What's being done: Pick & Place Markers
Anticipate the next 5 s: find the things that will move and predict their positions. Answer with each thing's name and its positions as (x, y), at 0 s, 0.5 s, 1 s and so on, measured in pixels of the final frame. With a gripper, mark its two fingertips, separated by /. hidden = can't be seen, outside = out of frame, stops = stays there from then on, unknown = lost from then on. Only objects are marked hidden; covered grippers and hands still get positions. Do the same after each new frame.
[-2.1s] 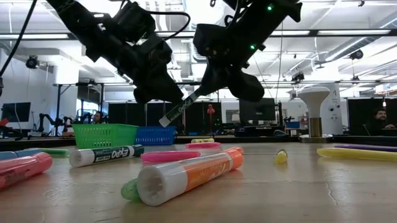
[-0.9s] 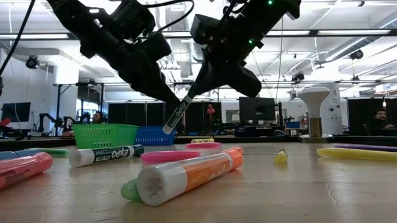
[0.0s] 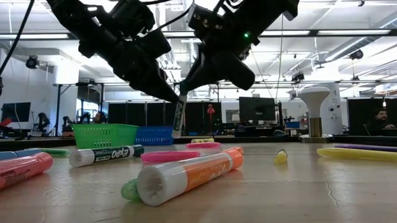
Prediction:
green Expo marker: (180, 110) (181, 109) (181, 111) (181, 114) (182, 114) (183, 106) (184, 95) (185, 84) (170, 83) (152, 100) (147, 112)
robot's left gripper: (178, 102)/(177, 101) (183, 95)/(181, 94) (182, 93)/(181, 92) (176, 100)/(174, 100) (176, 101)/(175, 100) (184, 90)/(183, 89) (189, 80)/(188, 78) (193, 71)/(193, 68) (172, 76)/(173, 76) (159, 94)/(161, 95) (157, 108)/(158, 110)
robot's right gripper: (186, 88)/(186, 85) (184, 85)/(183, 83) (181, 82)/(181, 80) (192, 95)/(192, 94) (191, 109)/(192, 109) (187, 107)/(191, 110) (182, 98)/(183, 98) (178, 88)/(180, 89) (191, 114)/(196, 113) (195, 117)/(195, 116) (195, 116)/(195, 116)

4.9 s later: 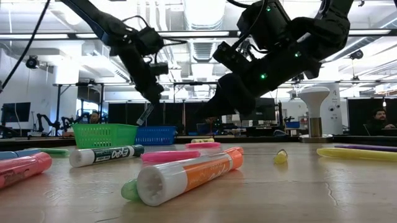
green Expo marker: (148, 111) (146, 115) (145, 119) (144, 121) (143, 121) (146, 121) (148, 120) (153, 123) (156, 125) hidden hidden
robot's left gripper: (157, 105)/(158, 106) (158, 112)/(159, 114) (155, 115)/(156, 117) (154, 115)/(155, 117) (154, 116)/(155, 118) (157, 113)/(158, 115) (159, 112)/(160, 113) (159, 111)/(161, 112) (158, 112)/(161, 116) (159, 113)/(162, 116) (169, 79)/(169, 79)
robot's right gripper: (195, 117)/(195, 117) (196, 117)/(196, 117) (196, 118)/(196, 118) (197, 119)/(197, 119) (197, 119)/(197, 119) (197, 119)/(197, 119) (197, 119)/(197, 119) (197, 119)/(197, 119) (196, 119)/(196, 119) (202, 111)/(202, 111) (225, 94)/(225, 94)

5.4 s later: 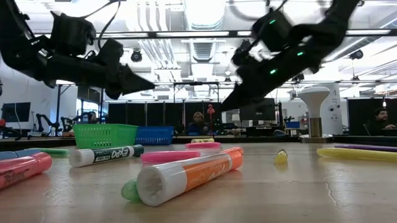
pink highlighter: (203, 145) (198, 137) (192, 130) (185, 121) (174, 110) (173, 103) (150, 104) (121, 120) hidden hidden hidden
robot's left gripper: (154, 87)/(154, 87) (152, 93)/(152, 93) (153, 100)/(153, 100) (159, 110)/(160, 107) (168, 113)/(168, 110) (167, 117)/(167, 115) (138, 109)/(138, 109) (109, 125)/(110, 125) (106, 117)/(108, 118) (144, 79)/(144, 79) (137, 76)/(137, 76)
robot's right gripper: (217, 111)/(218, 112) (213, 141)/(215, 139) (209, 147)/(209, 147) (199, 120)/(199, 119) (189, 106)/(189, 105) (186, 104)/(186, 103) (203, 101)/(203, 99) (220, 99)/(220, 99) (229, 87)/(229, 87) (275, 80)/(274, 80) (342, 106)/(339, 109)

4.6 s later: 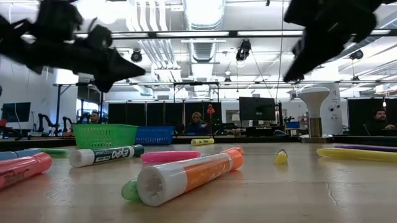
yellow highlighter: (360, 154) (360, 154) (359, 145) (301, 88) (244, 32) (214, 8) (202, 6) (196, 5) (194, 6) (193, 6) (159, 44)
robot's left gripper: (144, 71)/(144, 71) (138, 77)/(138, 77) (141, 86)/(141, 86) (155, 90)/(155, 87) (167, 63)/(167, 59) (180, 11)/(177, 5) (194, 6)/outside outside outside outside (159, 46)/(160, 45)
robot's right gripper: (287, 82)/(286, 82) (357, 117)/(353, 119) (392, 162)/(387, 160) (388, 166)/(385, 164) (269, 69)/(269, 70) (198, 17)/(199, 18) (195, 16)/(195, 18) (196, 12)/(196, 14) (196, 12)/(196, 14) (195, 10)/(196, 13) (201, 41)/(202, 47)

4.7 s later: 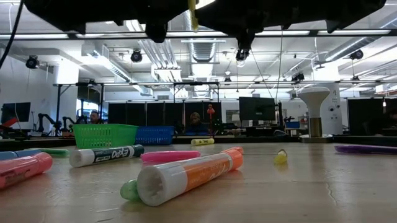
yellow highlighter: (192, 6) (138, 69) (116, 102) hidden hidden hidden hidden hidden hidden hidden hidden
teal highlighter: hidden hidden hidden hidden hidden hidden hidden hidden (7, 122) (87, 108) hidden
robot's left gripper: outside (133, 69)/(135, 69) (113, 115)/(114, 115) (101, 118)/(106, 119) (76, 93)/(77, 91) outside outside outside (29, 118)/(30, 118) (111, 96)/(112, 96) (115, 121)/(117, 121)
robot's right gripper: (196, 13)/(196, 19) (203, 46)/(204, 52) (204, 51)/(205, 55) (204, 51)/(205, 54) (206, 53)/(206, 56) (206, 54)/(206, 57) stops

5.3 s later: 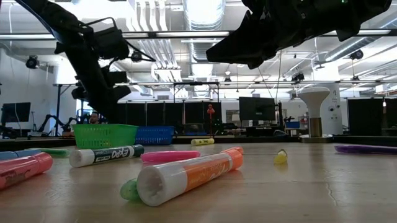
light purple marker: hidden hidden hidden hidden hidden hidden (360, 129) (226, 88) (206, 84) (200, 79) (174, 68)
robot's left gripper: (113, 120)/(116, 121) (137, 98)/(138, 98) (133, 92)/(133, 92) (132, 95)/(132, 95) (132, 96)/(132, 96) (131, 98)/(131, 98) (133, 100)/(133, 100) (148, 105)/(148, 101) (187, 78)/(188, 67) (195, 84)/(197, 72) (198, 79)/(200, 67)
robot's right gripper: (207, 56)/(207, 59) (205, 52)/(206, 58) (214, 98)/(218, 100) (323, 120)/(309, 119) outside outside outside (258, 99)/(256, 97) (229, 90)/(226, 88) (220, 79)/(218, 77) (208, 72)/(206, 70)

